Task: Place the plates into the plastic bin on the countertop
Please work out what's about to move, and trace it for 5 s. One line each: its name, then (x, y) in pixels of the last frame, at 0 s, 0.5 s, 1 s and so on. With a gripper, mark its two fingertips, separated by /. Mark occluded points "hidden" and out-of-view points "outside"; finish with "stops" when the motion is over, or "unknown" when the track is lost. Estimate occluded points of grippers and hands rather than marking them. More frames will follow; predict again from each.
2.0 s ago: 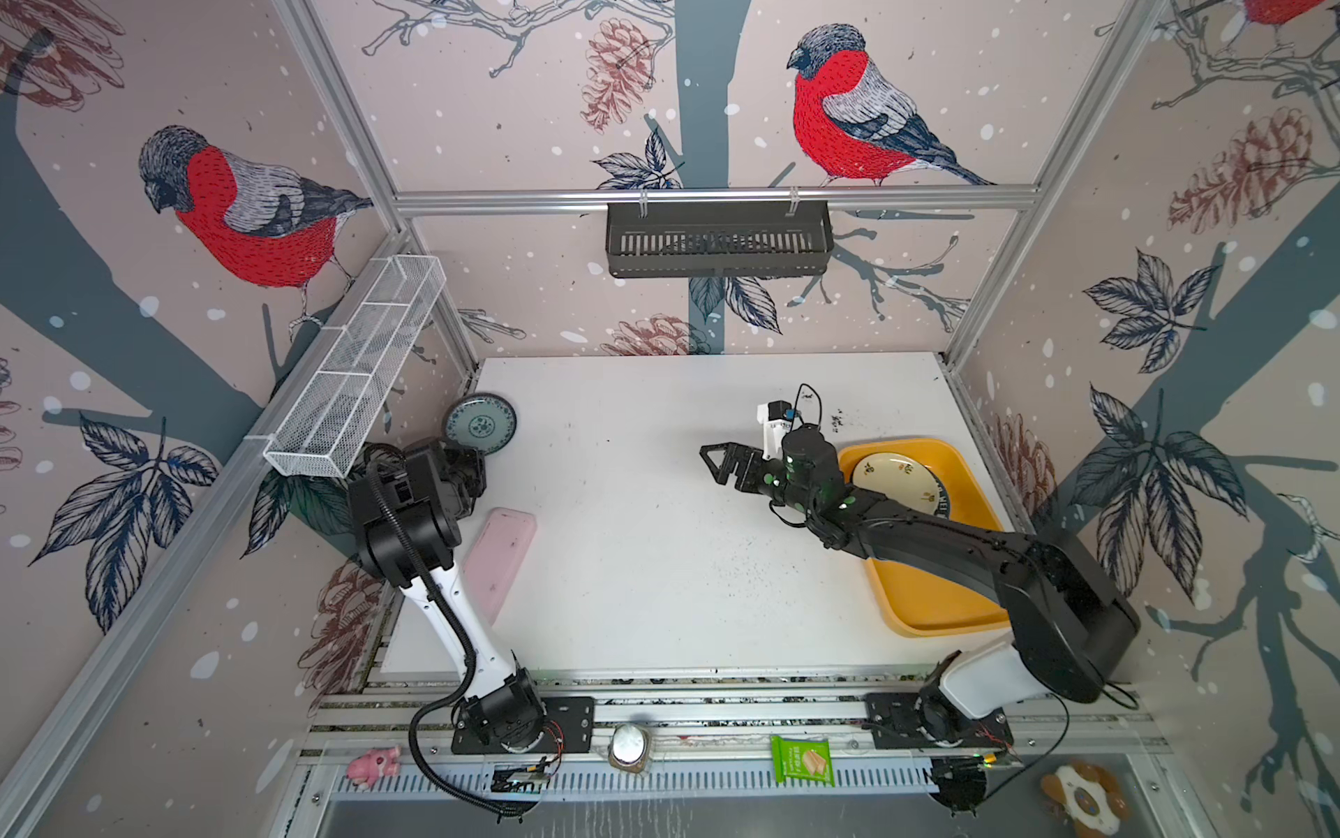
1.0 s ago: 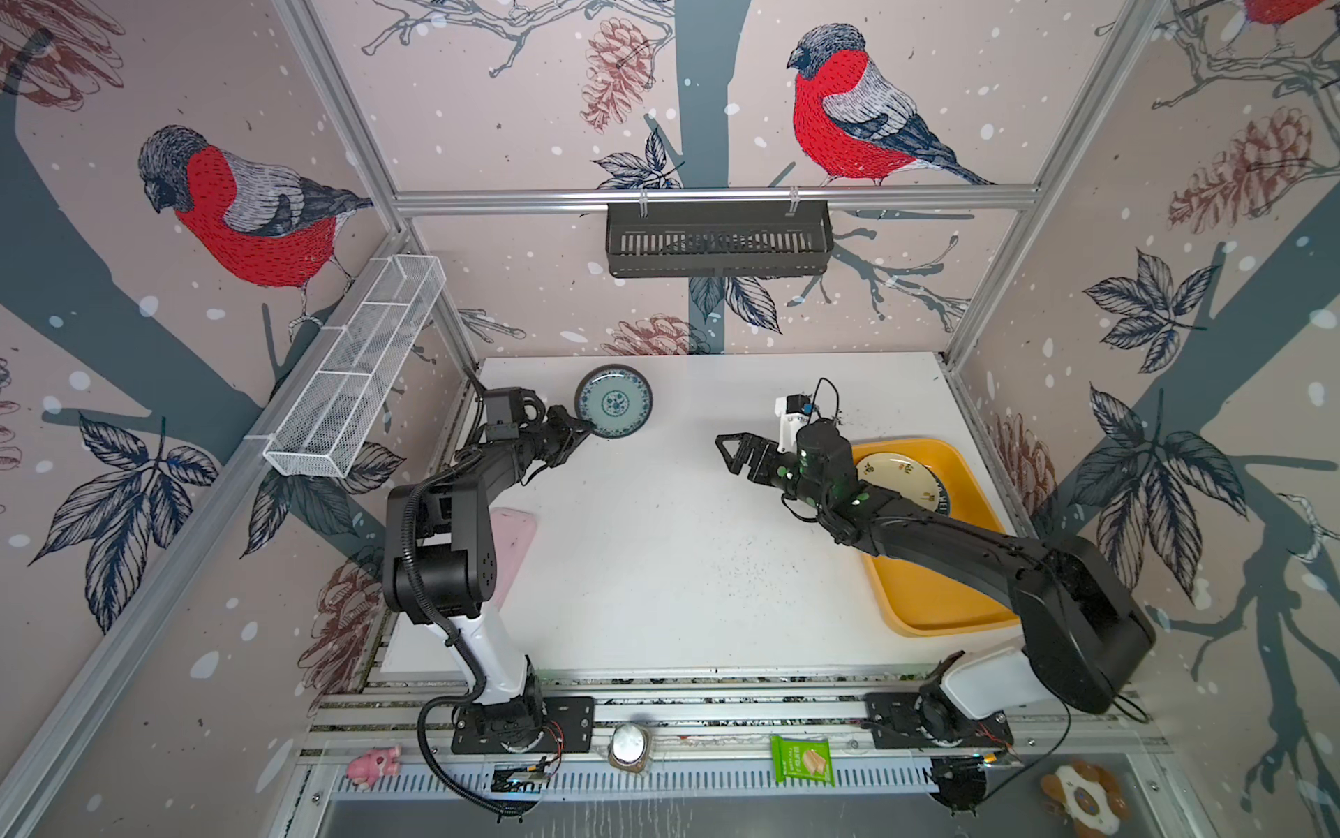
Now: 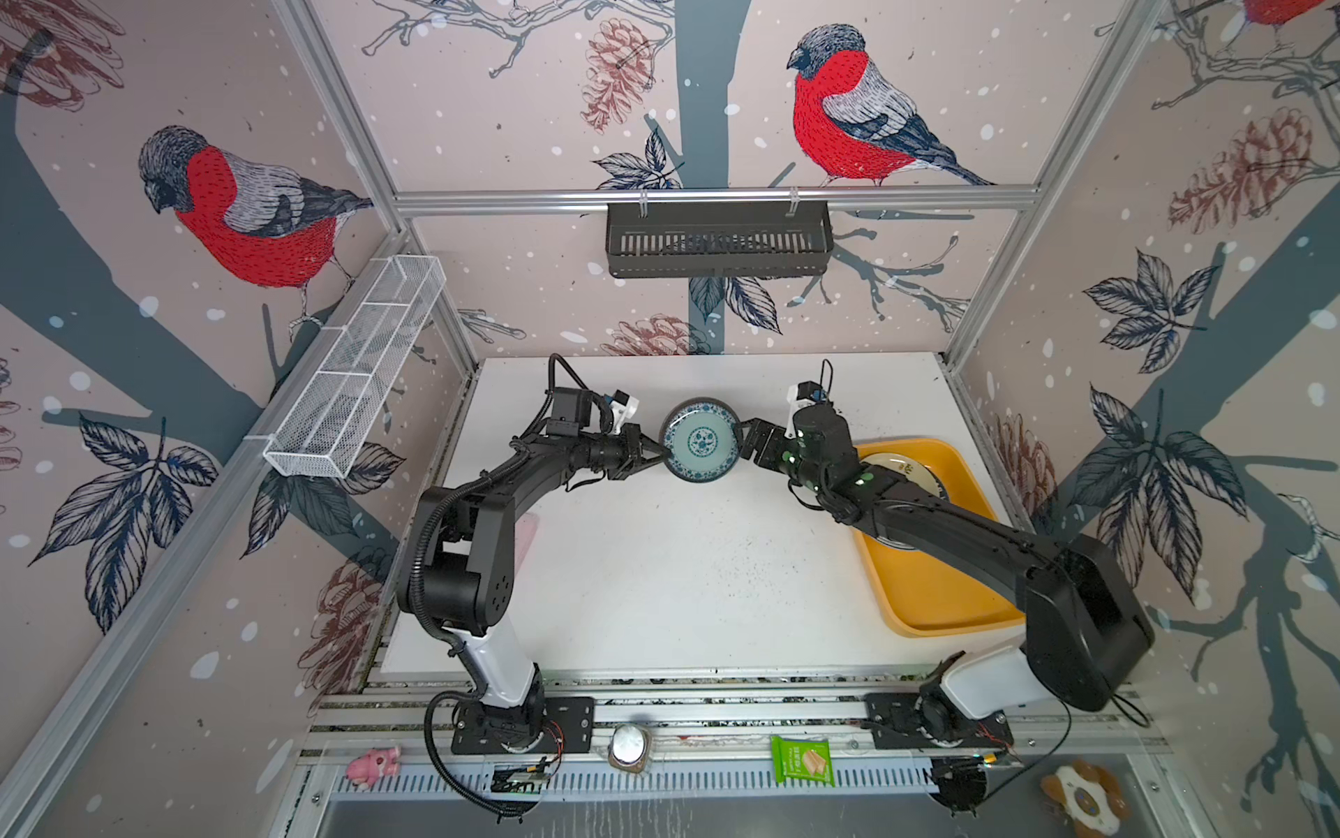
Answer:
blue patterned plate: (701, 440) (703, 440) (703, 442) (710, 440) (722, 434) (775, 429) (855, 447) (895, 472) stops
robot's left gripper: (669, 454)/(671, 453) (670, 454)/(672, 453) (670, 454)/(672, 452) (649, 451)/(672, 433) (647, 445)/(670, 429) (661, 446)/(682, 433) (695, 456)/(717, 453) (697, 463)/(722, 462) stops
robot's right gripper: (734, 427)/(771, 439) (734, 432)/(748, 437) (737, 439)/(740, 440) (744, 437)/(747, 438) (758, 433)/(761, 435) (808, 434)/(810, 435) (898, 468)/(900, 471) (929, 493)/(931, 496) (933, 501)/(935, 504) (930, 502)/(932, 505) (924, 494)/(926, 497)

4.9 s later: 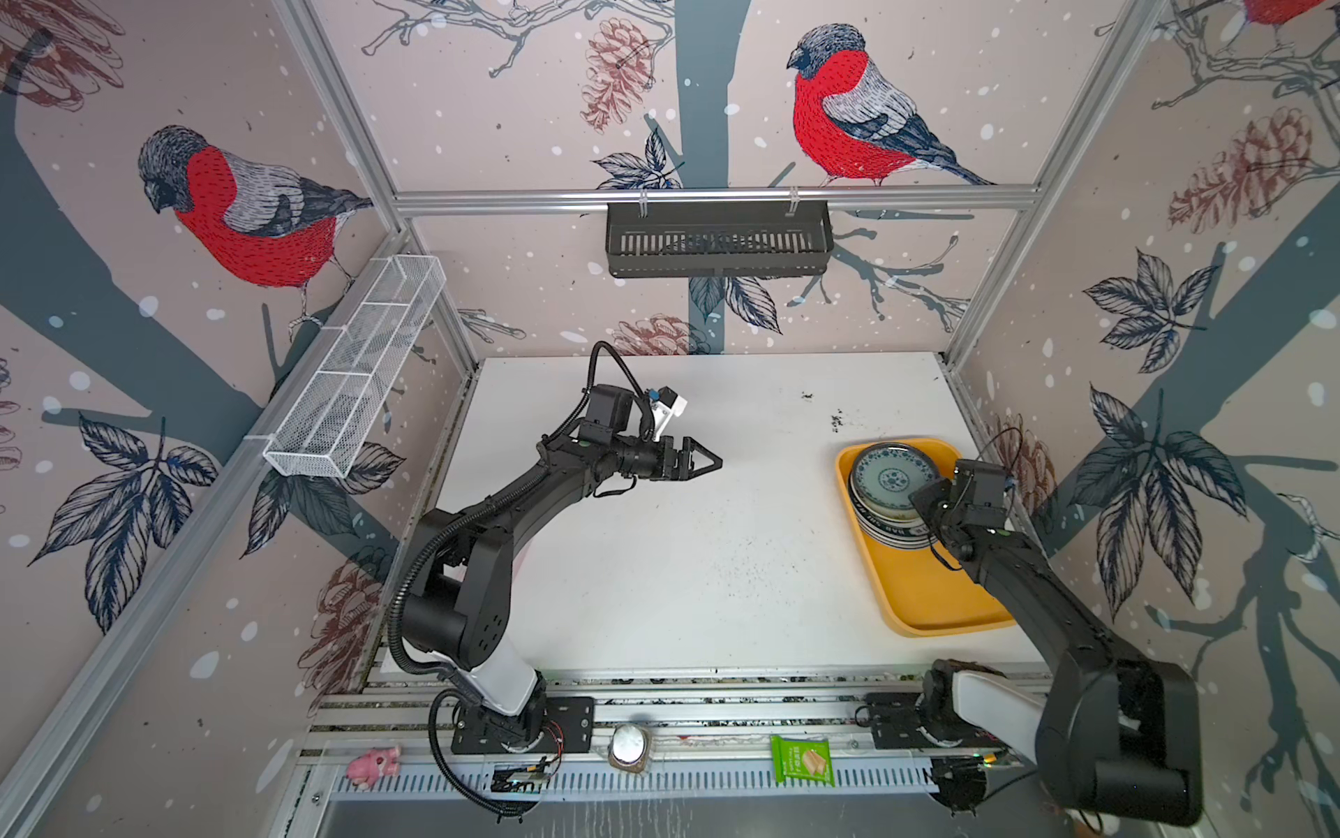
robot's left gripper: (695, 465)/(721, 463) (694, 466)/(720, 464) (693, 466)/(720, 464) (693, 467)/(720, 466) (693, 467)/(720, 465) (692, 466)/(719, 465) (649, 432)/(691, 435) (516, 443)/(570, 428) (482, 498)/(535, 477) (493, 492)/(546, 477) (495, 482)/(547, 468)
robot's right gripper: (925, 497)/(927, 500) (923, 494)/(925, 497) (923, 499)/(929, 508) (923, 493)/(935, 511) (918, 484)/(942, 517) (919, 473)/(951, 516) (929, 455)/(967, 494) (961, 468)/(1012, 507) (950, 486)/(1005, 519) (927, 479)/(984, 505) (915, 471)/(971, 493)

